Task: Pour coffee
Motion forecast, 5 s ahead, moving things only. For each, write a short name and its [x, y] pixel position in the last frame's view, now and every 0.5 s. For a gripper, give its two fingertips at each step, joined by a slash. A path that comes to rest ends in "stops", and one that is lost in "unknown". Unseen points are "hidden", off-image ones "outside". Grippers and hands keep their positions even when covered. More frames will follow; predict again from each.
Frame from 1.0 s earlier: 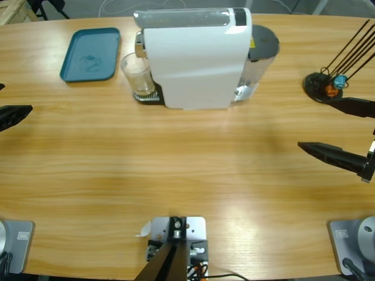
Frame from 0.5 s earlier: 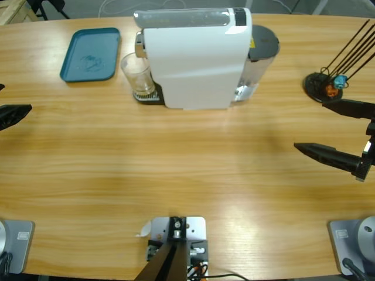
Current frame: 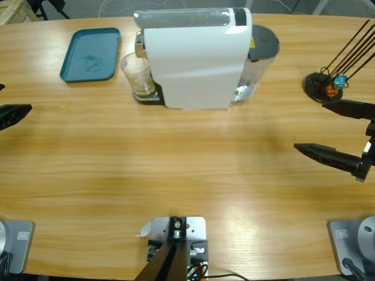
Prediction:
clear glass cup: [138, 74] [138, 74] [138, 74] [138, 74] [138, 74] [139, 74] [120, 75] [93, 67] [81, 52] stops
robot's left gripper: outside [40, 63]/[64, 84] [97, 59]/[122, 79] [114, 57]/[137, 75] [123, 56]/[146, 73] [133, 63]/[145, 73] [123, 64]/[135, 74] [69, 57]/[83, 60] [67, 43]/[81, 45] [62, 40]/[85, 41] [46, 38]/[69, 39]

